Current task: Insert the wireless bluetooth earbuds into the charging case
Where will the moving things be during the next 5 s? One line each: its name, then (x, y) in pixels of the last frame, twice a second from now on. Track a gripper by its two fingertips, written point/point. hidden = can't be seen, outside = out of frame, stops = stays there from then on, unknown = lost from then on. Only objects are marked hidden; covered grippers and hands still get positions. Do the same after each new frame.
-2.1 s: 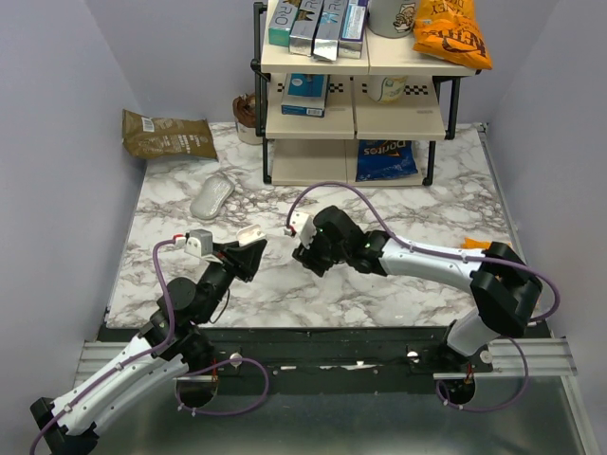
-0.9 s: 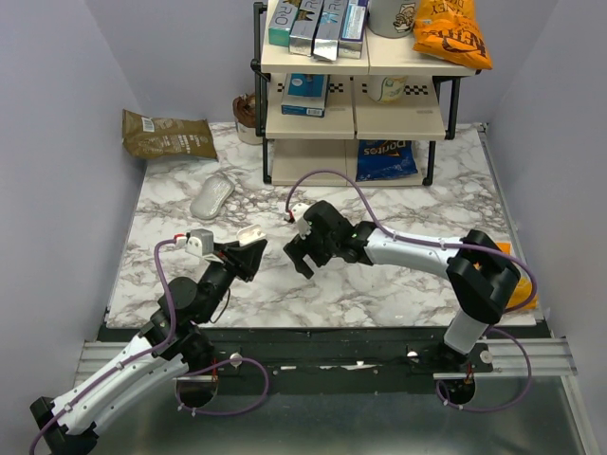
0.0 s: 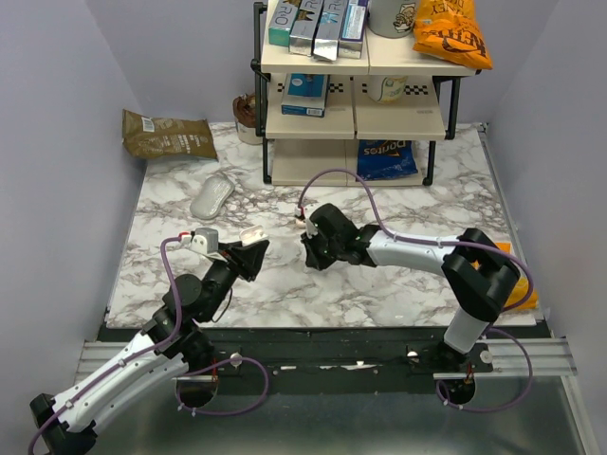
white earbud charging case: (253, 236) (252, 236) (252, 236) (253, 237) (253, 237) (254, 237) (254, 237) (254, 237) (254, 237) (281, 240) (326, 253)
white wireless earbud: hidden hidden hidden hidden hidden hidden hidden hidden hidden (329, 254) (338, 272)
robot's left gripper: (261, 238)/(268, 240) (261, 238)/(267, 240) (260, 238)/(267, 240) (261, 238)/(268, 240) (261, 238)/(268, 240) (262, 239)/(268, 240) (262, 238)/(269, 240) (262, 238)/(269, 240) (262, 238)/(269, 240) (290, 242)/(296, 247) (334, 259)/(335, 268)
robot's right gripper: (308, 263)/(309, 263) (304, 262)/(325, 249) (301, 264)/(320, 252) (292, 268)/(311, 257) (296, 271)/(315, 261) (302, 270)/(322, 260) (310, 267)/(328, 260) (325, 261)/(327, 261) (333, 256)/(333, 256) (334, 255)/(334, 255) (343, 272)/(343, 272)

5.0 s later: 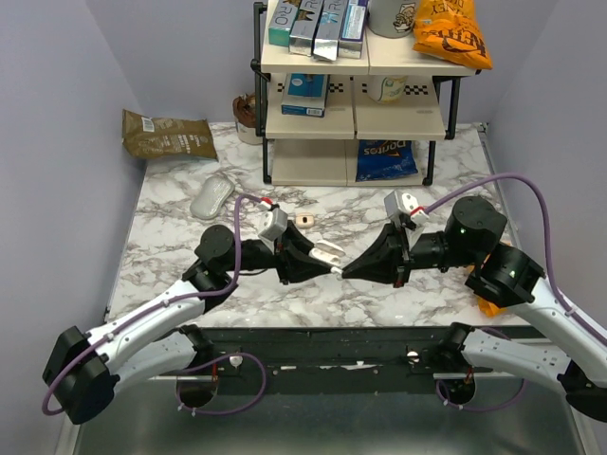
white earbud charging case: (326, 253) (328, 267) (328, 270) (328, 272) (328, 273) (328, 270) (329, 263) (331, 253) (327, 247) stops
robot's left gripper: (334, 259)/(335, 268) (338, 276)/(335, 284) (338, 279)/(335, 288) (339, 279)/(335, 287) (339, 280)/(335, 289) (340, 278)/(337, 287) (342, 273)/(339, 282) (342, 259)/(342, 268) (341, 250)/(341, 259) stops
robot's right gripper: (343, 272)/(343, 272) (339, 275)/(339, 275) (333, 272)/(333, 272) (332, 271)/(332, 271) (330, 269)/(330, 269) (331, 272)/(330, 263) (336, 260)/(337, 248) (333, 249)/(335, 241) (330, 248)/(332, 242) stops

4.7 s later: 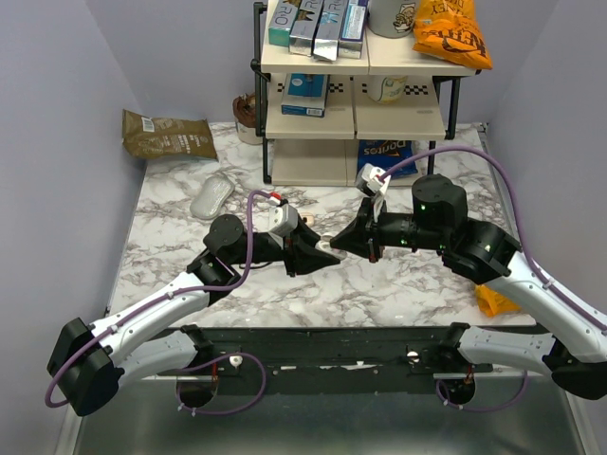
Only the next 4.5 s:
white earbud charging case: (328, 247) (329, 245) (330, 242) (329, 246) (328, 250) hidden hidden hidden hidden (337, 225)
robot's left gripper: (340, 250)/(341, 259) (340, 250)/(341, 259) (338, 245)/(340, 254) (337, 247)/(338, 257) (338, 249)/(339, 258) (344, 228)/(349, 232) (347, 230)/(352, 231) (338, 225)/(352, 225) (302, 215)/(321, 215) (248, 218)/(277, 207)
robot's right gripper: (330, 243)/(330, 243) (330, 245)/(330, 244) (346, 237)/(350, 228) (337, 228)/(339, 226) (333, 239)/(335, 236) (355, 228)/(364, 224) (364, 244)/(375, 240) stops

